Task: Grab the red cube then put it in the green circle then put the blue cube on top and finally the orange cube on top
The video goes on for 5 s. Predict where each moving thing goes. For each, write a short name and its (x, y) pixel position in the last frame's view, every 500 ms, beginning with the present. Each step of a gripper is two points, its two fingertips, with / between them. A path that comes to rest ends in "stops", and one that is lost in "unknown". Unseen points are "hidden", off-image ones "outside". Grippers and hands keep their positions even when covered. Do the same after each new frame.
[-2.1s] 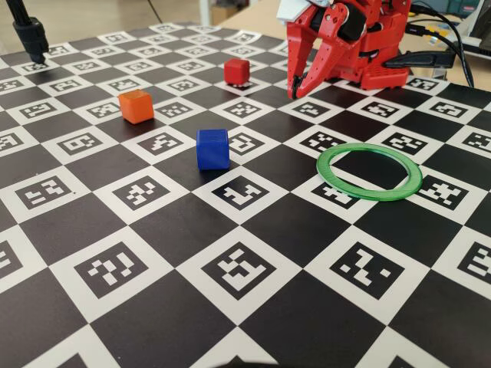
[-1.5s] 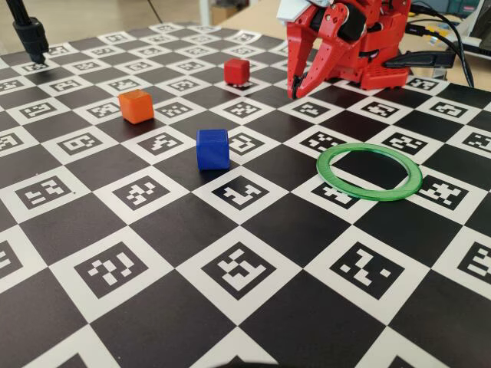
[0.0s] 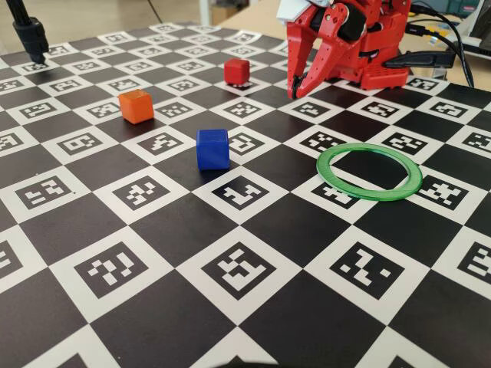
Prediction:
red robot gripper: (298, 97)/(292, 98) (296, 89)/(290, 90) (295, 80)/(289, 81) (294, 75)/(288, 76) outside outside outside outside (210, 52)/(253, 49) (209, 70)/(251, 66) (208, 77)/(249, 71)

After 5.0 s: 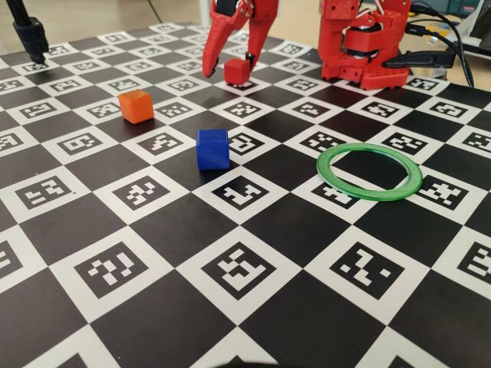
red cube: (237, 71) (237, 71) (237, 71) (237, 71) (237, 71) (237, 71) (238, 71) (240, 63) (245, 44) hidden hidden
red robot gripper: (208, 77)/(249, 71) (208, 77)/(248, 71) (209, 79)/(246, 72) (213, 82)/(244, 72) (216, 83)/(243, 73) (218, 84)/(242, 73) (224, 84)/(242, 73) (232, 76)/(244, 65) (234, 56)/(248, 45) outside outside

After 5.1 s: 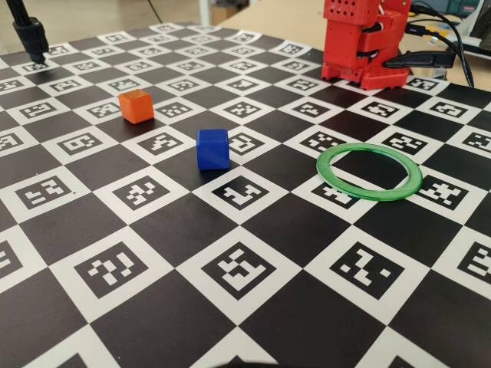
red cube: hidden hidden (377, 10) (400, 39) (399, 76) (390, 102) (387, 114) (385, 126) (377, 139) (367, 147) (367, 150)
red robot gripper: outside outside (355, 31)/(378, 15) (374, 60)/(401, 43) (374, 98)/(400, 80) (369, 124)/(393, 104) (367, 136)/(390, 116) (366, 147)/(388, 127) (359, 160)/(381, 139) (350, 167)/(371, 147) (349, 170)/(371, 150)

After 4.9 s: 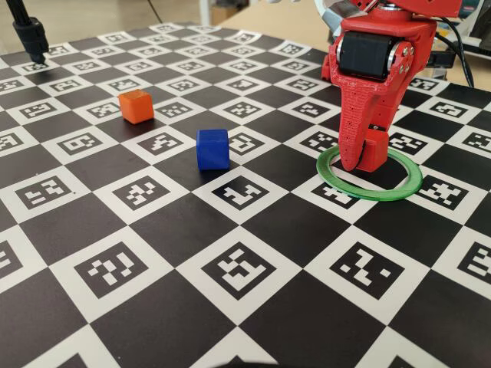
red robot gripper: (349, 170)/(371, 149) (348, 171)/(371, 150) (350, 173)/(371, 152) (351, 174)/(372, 154) (352, 174)/(373, 154) (354, 177)/(377, 156) (345, 180)/(377, 156) (342, 172)/(379, 147) (339, 161)/(381, 136) (350, 135)/(387, 108) (282, 57)/(336, 48)

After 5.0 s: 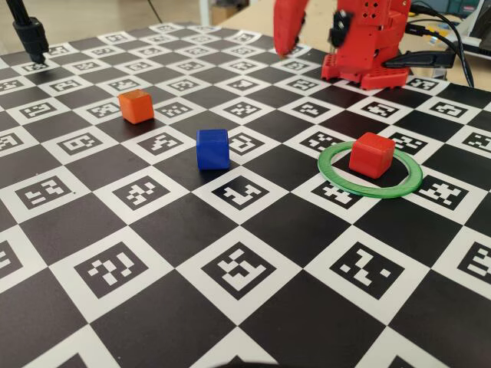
red robot gripper: (282, 57)/(336, 48) (240, 76)/(304, 65) (198, 94)/(271, 83) (177, 134)/(249, 119) (170, 157)/(242, 140) (175, 171)/(244, 150) (168, 174)/(239, 153) (162, 168)/(238, 152) (156, 160)/(237, 150) (150, 153)/(237, 148) (149, 149)/(238, 150)

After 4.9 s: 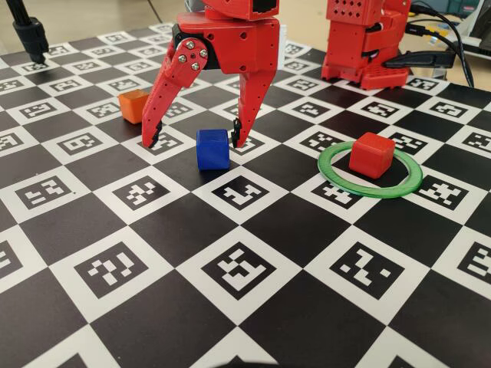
blue cube: (213, 149) (213, 149) (213, 149) (213, 149) (213, 149) (216, 143) (230, 105) (254, 55) (279, 24) (317, 27) (346, 50)
red robot gripper: (148, 147)/(237, 148) (153, 156)/(243, 159) (150, 156)/(241, 161) (152, 157)/(236, 160) (169, 159)/(234, 159) (194, 156)/(236, 152) (209, 120)/(252, 113) (232, 71)/(274, 64) (259, 40)/(296, 33) (301, 44)/(330, 32) (334, 69)/(356, 53)

